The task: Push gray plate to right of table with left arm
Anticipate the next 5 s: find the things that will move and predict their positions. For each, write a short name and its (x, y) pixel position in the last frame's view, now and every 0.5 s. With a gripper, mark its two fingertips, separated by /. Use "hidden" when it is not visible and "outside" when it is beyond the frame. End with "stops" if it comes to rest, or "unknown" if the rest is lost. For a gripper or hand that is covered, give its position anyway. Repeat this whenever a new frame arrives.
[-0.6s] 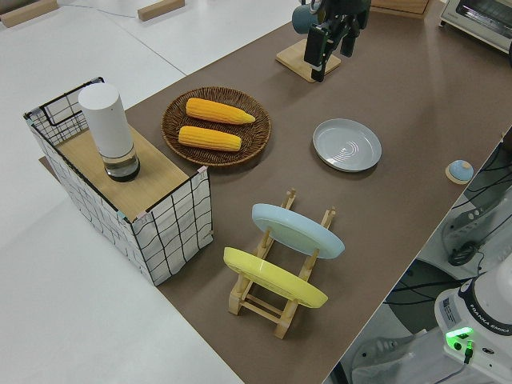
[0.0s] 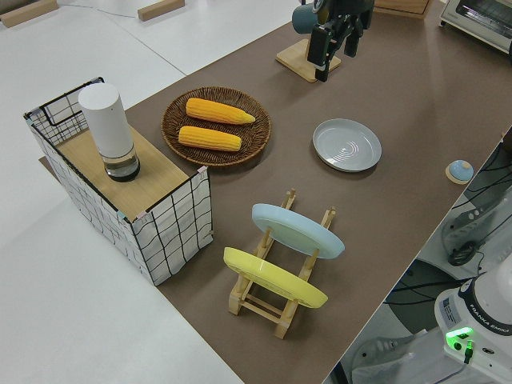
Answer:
gray plate: (347, 146) (347, 146) (347, 146) (347, 146) (347, 146) (347, 146) (347, 146) (353, 143) (372, 126) (396, 101) (421, 77)
black robot gripper: (322, 80)/(350, 55) (320, 97)/(346, 73) (319, 114)/(342, 92) (320, 133)/(341, 111) (323, 155)/(342, 134) (326, 176)/(344, 156) (331, 170)/(336, 164) (338, 166)/(340, 162) (359, 147)/(361, 144) (387, 121)/(389, 118) (415, 95)/(417, 91)

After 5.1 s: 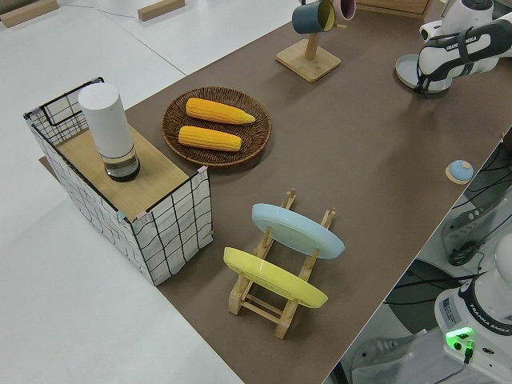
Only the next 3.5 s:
black robot gripper: (418, 91)/(421, 88) (418, 91)/(424, 82) (417, 90)/(428, 77) (395, 95)/(409, 79) (366, 98)/(384, 79) (341, 98)/(363, 78) (320, 96)/(346, 76) (313, 69)/(344, 50)

